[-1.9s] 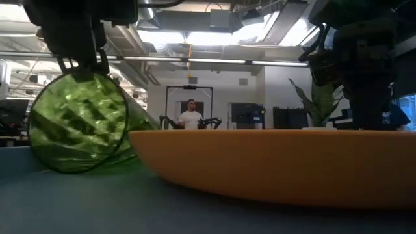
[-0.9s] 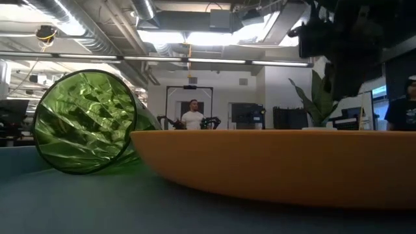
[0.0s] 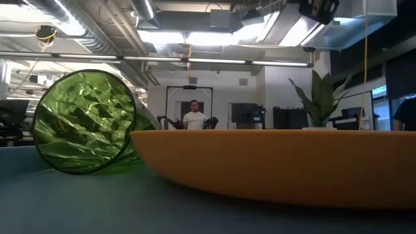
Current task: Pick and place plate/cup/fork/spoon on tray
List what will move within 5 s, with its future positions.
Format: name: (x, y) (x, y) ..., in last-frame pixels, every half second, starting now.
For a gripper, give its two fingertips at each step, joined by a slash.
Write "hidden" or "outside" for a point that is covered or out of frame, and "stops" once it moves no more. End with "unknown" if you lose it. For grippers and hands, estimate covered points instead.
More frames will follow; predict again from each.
green faceted cup: (92, 122) (92, 122) (92, 122) (92, 122) (92, 122) (92, 122) (92, 122) (94, 123) (102, 124) (116, 121) (124, 112)
orange plate: (299, 166) (299, 166) (299, 166) (299, 166) (299, 166) (299, 166) (299, 166) (299, 166) (300, 165) (300, 161) (299, 157)
robot's left gripper: outside outside outside outside outside (80, 29)/(67, 29) (98, 54)/(89, 59) (100, 72)/(93, 79) (109, 85)/(103, 93) (118, 89)/(114, 95) (125, 87)/(124, 89)
robot's right gripper: outside (292, 9)/(292, 9) (292, 9)/(292, 10) (292, 9)/(292, 9) (292, 9)/(292, 9) (292, 9)/(292, 9) (292, 9)/(292, 9) (293, 9)/(292, 9) stops

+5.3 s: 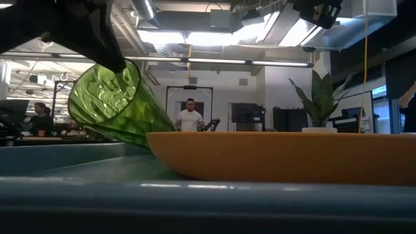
green faceted cup: (120, 106) (104, 93) (94, 74) (113, 68) (140, 76) (148, 85) (142, 96) (145, 97) stops
robot's left gripper: (118, 75)/(118, 75) (105, 51)/(105, 51) (105, 27)/(105, 27) (132, 31)/(132, 31) (158, 46)/(158, 46) (170, 56)/(170, 56) (165, 70)/(165, 70) (169, 74)/(166, 72) (168, 72)/(164, 71) (168, 63)/(164, 61) (164, 62)/(160, 60)
robot's right gripper: (296, 7)/(295, 7) (296, 7)/(296, 7) (296, 7)/(296, 8) (296, 7)/(296, 8) (299, 6)/(299, 6) (301, 9)/(301, 9) (302, 12)/(302, 12) stops

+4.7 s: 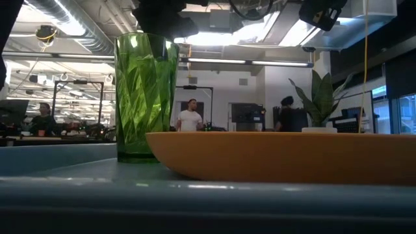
robot's left gripper: (164, 62)/(160, 60) (164, 57)/(161, 56) (168, 25)/(165, 22) outside outside outside outside outside (3, 184)/(3, 184) (25, 191)/(25, 191) (25, 192)/(25, 192)
robot's right gripper: (301, 13)/(301, 13) (301, 13)/(301, 13) (311, 16)/(311, 16) (371, 76)/(371, 76) (384, 109)/(384, 109) (369, 114)/(369, 114) (358, 116)/(358, 116) (384, 149)/(383, 150) (364, 155)/(364, 155) (342, 152)/(342, 152) (346, 153)/(346, 153)

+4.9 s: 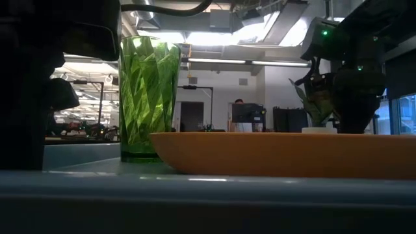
green faceted cup: (149, 99) (145, 100) (137, 102) (138, 105) (146, 108) (149, 109) (146, 109) stops
orange plate: (298, 157) (288, 154) (263, 151) (244, 148) (237, 146) (234, 146) (231, 145) (228, 145) stops
blue-grey tray: (208, 188) (208, 186) (208, 180) (211, 172) (215, 166) (218, 163) (215, 162) stops
metal cutlery: hidden (410, 167) (380, 162) (350, 156) (334, 152) (325, 150) (320, 150) (316, 150) stops
robot's left gripper: (25, 192)/(25, 192) (24, 193)/(24, 193) (25, 191)/(25, 192) (53, 180)/(53, 180) (74, 172)/(74, 172) (73, 173)/(73, 173) (64, 174)/(64, 174) (71, 164)/(71, 164) (78, 117)/(78, 117) (100, 5)/(100, 5) outside
robot's right gripper: (345, 151)/(345, 151) (341, 159)/(341, 159) (317, 160)/(317, 160) (302, 158)/(302, 158) (295, 154)/(295, 154) (291, 152)/(291, 152) (283, 153)/(284, 153) (282, 151)/(282, 151) (284, 131)/(284, 131) (297, 21)/(297, 21) outside

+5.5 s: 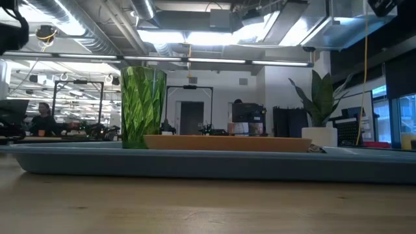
robot's left gripper: outside outside outside outside outside outside outside (50, 43)/(50, 43) (50, 46)/(50, 46) stops
robot's right gripper: outside outside outside outside outside (382, 18)/(382, 18) (360, 44)/(360, 44) (352, 58)/(351, 58) stops

